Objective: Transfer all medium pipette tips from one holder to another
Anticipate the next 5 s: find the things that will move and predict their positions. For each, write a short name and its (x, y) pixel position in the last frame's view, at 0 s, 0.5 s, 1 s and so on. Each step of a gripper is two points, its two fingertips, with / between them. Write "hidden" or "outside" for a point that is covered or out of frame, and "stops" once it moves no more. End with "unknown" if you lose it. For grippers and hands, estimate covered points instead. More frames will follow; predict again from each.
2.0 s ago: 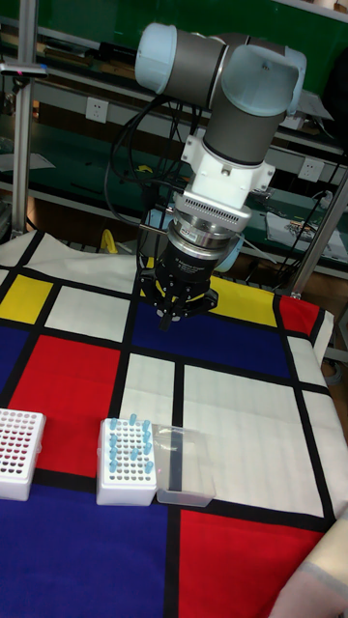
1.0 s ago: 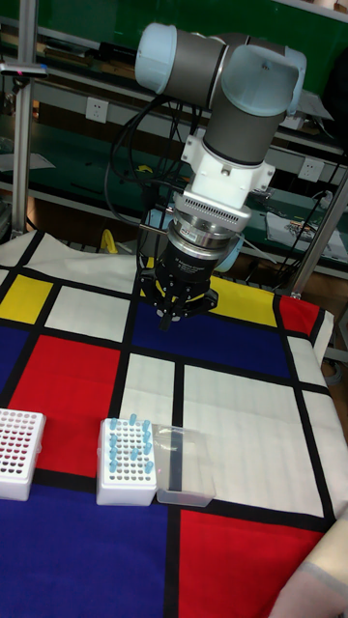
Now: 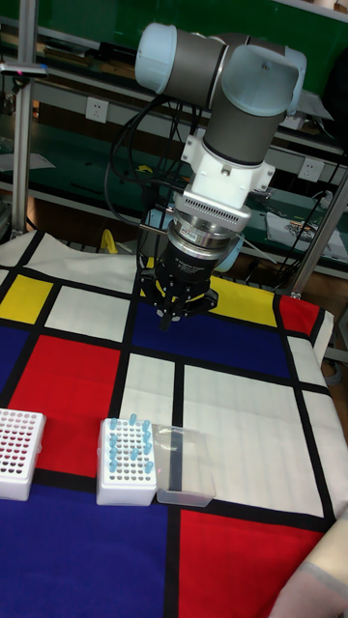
black two-finger gripper: (162, 329)/(165, 330) (162, 329)/(165, 330) (162, 329)/(165, 330) (162, 329)/(165, 330) (162, 329)/(165, 330) (163, 330)/(166, 331) (154, 324)/(172, 327) (143, 316)/(180, 322) (136, 312)/(184, 320) (129, 314)/(178, 322) (122, 316)/(172, 324)

